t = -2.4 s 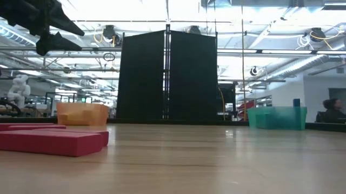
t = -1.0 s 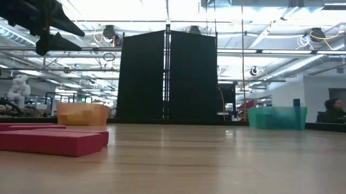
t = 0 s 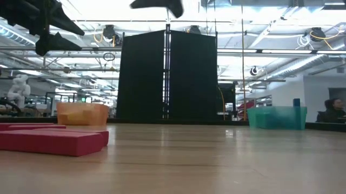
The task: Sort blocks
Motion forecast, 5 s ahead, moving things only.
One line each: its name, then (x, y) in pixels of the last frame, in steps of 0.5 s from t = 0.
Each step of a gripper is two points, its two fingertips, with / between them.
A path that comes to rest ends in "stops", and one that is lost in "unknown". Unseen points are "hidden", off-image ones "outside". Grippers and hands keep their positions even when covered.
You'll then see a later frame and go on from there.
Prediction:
red rectangular block: (37, 130) (37, 130) (37, 130) (37, 130) (43, 129) (47, 129) (66, 111) (98, 82) (139, 51) hidden hidden
robot's right gripper: outside/(133, 4) outside/(71, 17) (26, 59)/(48, 69) (27, 106)/(47, 105) (31, 125)/(50, 122) (36, 134)/(54, 130) (57, 137)/(64, 135) (70, 93)/(77, 94) (137, 53)/(139, 56) (204, 6)/(202, 11) outside

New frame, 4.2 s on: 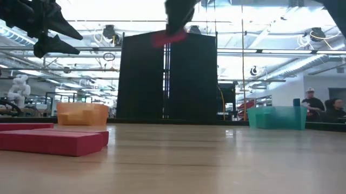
robot's left gripper: (80, 53)/(83, 40) (80, 53)/(83, 40) (80, 53)/(83, 40) (80, 53)/(83, 40) (80, 53)/(84, 40) (80, 53)/(84, 40) (80, 53)/(84, 40) (80, 53)/(84, 40) (80, 53)/(84, 40) (80, 53)/(84, 40) (74, 54)/(76, 36)
robot's right gripper: (169, 38)/(169, 41) outside outside outside outside outside outside outside outside outside outside

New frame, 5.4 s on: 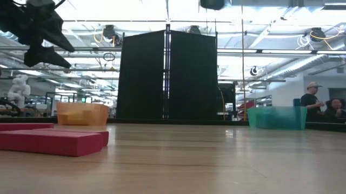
red rectangular block: (23, 127) (23, 127) (23, 127) (23, 127) (23, 127) (23, 127) (23, 127) (23, 127) (22, 128) (29, 119) (89, 69)
robot's left gripper: (70, 67)/(75, 53) (91, 45)/(95, 27) (76, 74)/(81, 60) (34, 97)/(34, 93) (53, 84)/(48, 81) (47, 104)/(34, 108) (30, 118)/(13, 124) (38, 126)/(22, 131) (30, 137)/(16, 142) (27, 134)/(21, 136) (91, 84)/(90, 82)

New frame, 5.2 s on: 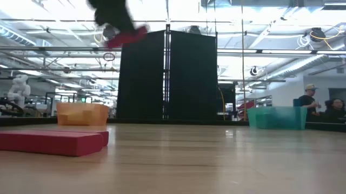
robot's left gripper: (132, 41)/(134, 37) outside outside outside outside outside outside outside outside outside outside

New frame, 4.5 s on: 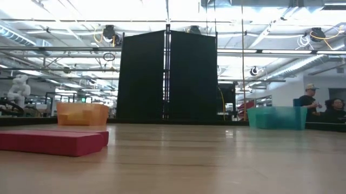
robot's left gripper: outside outside outside outside (93, 30)/(77, 9) outside outside outside outside outside (107, 23)/(104, 19)

